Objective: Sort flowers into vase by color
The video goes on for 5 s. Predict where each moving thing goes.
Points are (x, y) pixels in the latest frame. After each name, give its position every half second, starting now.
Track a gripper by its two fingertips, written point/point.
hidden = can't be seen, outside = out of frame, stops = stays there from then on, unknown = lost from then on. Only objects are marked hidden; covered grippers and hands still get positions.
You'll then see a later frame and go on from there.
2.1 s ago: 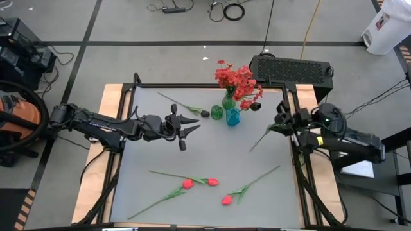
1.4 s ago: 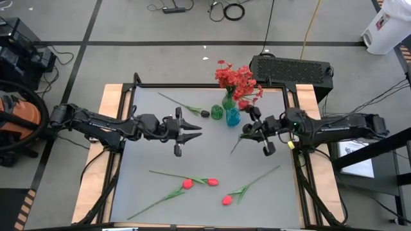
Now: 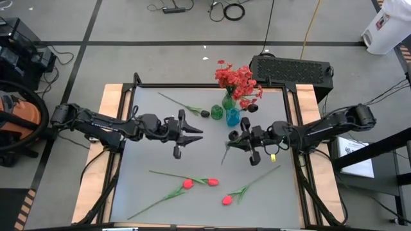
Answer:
black tulip: (229, 144) (222, 143) (216, 142) (216, 142) (216, 142) (216, 142) (216, 142) (216, 141) (214, 133) (212, 116) (211, 104)
robot's left gripper: (203, 132)/(203, 137) (212, 137)/(211, 142) (213, 139)/(212, 144) (213, 138)/(212, 143) (216, 139)/(216, 144) (219, 140)/(218, 145) (219, 142)/(219, 143) (219, 141)/(219, 141) (216, 134)/(216, 134) (214, 115)/(214, 115) (214, 104)/(214, 104)
robot's right gripper: (228, 144)/(228, 144) (215, 145)/(215, 145) (214, 144)/(214, 144) (214, 143)/(214, 143) (214, 143)/(214, 143) (214, 144)/(214, 144) (214, 144)/(214, 144) (217, 150)/(215, 143) (225, 152)/(223, 144) (236, 156)/(235, 149) (239, 159)/(238, 152)

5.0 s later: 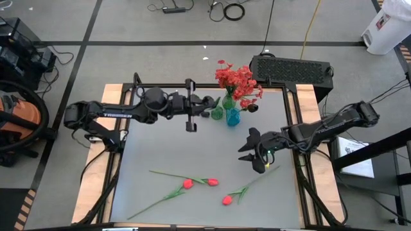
black tulip: (211, 104) (225, 100) (227, 98) (229, 99) (229, 100) (229, 101) (229, 102) (229, 103) stops
robot's left gripper: (214, 104)/(214, 104) (227, 99)/(227, 99) (228, 96)/(228, 96) (230, 98)/(230, 98) (230, 98)/(230, 100) (229, 95)/(230, 103) (228, 99)/(229, 107) (223, 100)/(224, 108) (205, 94)/(207, 102) (189, 104)/(189, 112) (187, 100)/(186, 107)

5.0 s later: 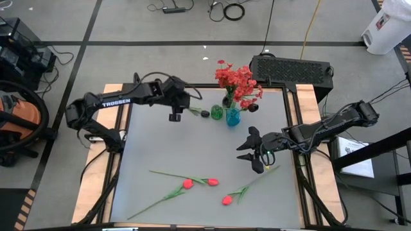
black tulip: (189, 108) (189, 108) (189, 108) (189, 108) (188, 108) (188, 108) (185, 111) (184, 113) (186, 114) (192, 116) (212, 120)
robot's left gripper: (187, 100)/(186, 107) (186, 100)/(186, 107) (190, 105)/(189, 111) (191, 104)/(189, 110) (190, 107)/(188, 113) (189, 109)/(188, 113) (184, 112)/(184, 112) (187, 112)/(187, 112) (186, 111)/(186, 112) (197, 114)/(197, 114) (213, 122)/(213, 122)

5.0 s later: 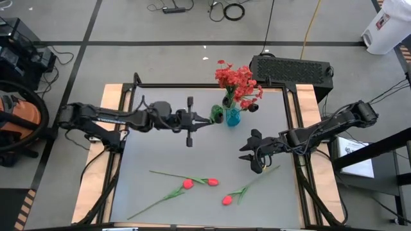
black tulip: (212, 120) (184, 110) (175, 103) (189, 96) (200, 89) (212, 82) (218, 84) (223, 87) (225, 90) (227, 104) (226, 105)
robot's left gripper: (213, 122)/(213, 122) (188, 113)/(188, 113) (179, 106)/(179, 106) (193, 98)/(193, 98) (207, 88)/(207, 88) (216, 86)/(216, 87) (223, 87)/(223, 88) (225, 89)/(225, 90) (226, 91)/(227, 95) (227, 92)/(229, 100) (226, 94)/(228, 102)

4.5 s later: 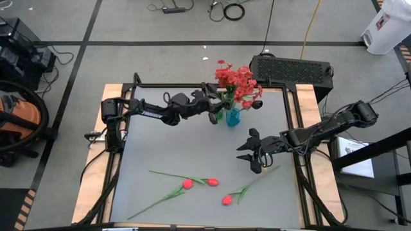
robot's left gripper: (227, 92)/(229, 100) (226, 94)/(228, 102) (227, 95)/(228, 103) (227, 97)/(228, 104) (221, 101)/(222, 109) (208, 109)/(209, 116) (195, 137)/(194, 144) (196, 161)/(193, 168) (199, 165)/(198, 173) (198, 175)/(197, 182) (202, 181)/(200, 189)

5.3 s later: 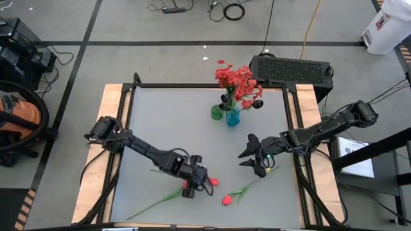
red tulip: (191, 178) (191, 178) (192, 167) (191, 152) (173, 117) (153, 107) (152, 104) (160, 104) (172, 102) (180, 95) (185, 89)
robot's left gripper: (203, 177)/(201, 185) (202, 176)/(200, 184) (202, 175)/(201, 180) (202, 151)/(202, 151) (185, 114)/(185, 114) (152, 102)/(152, 103) (155, 104)/(155, 104) (163, 104)/(163, 105) (176, 101)/(176, 102) (183, 94)/(183, 94) (187, 87)/(187, 87)

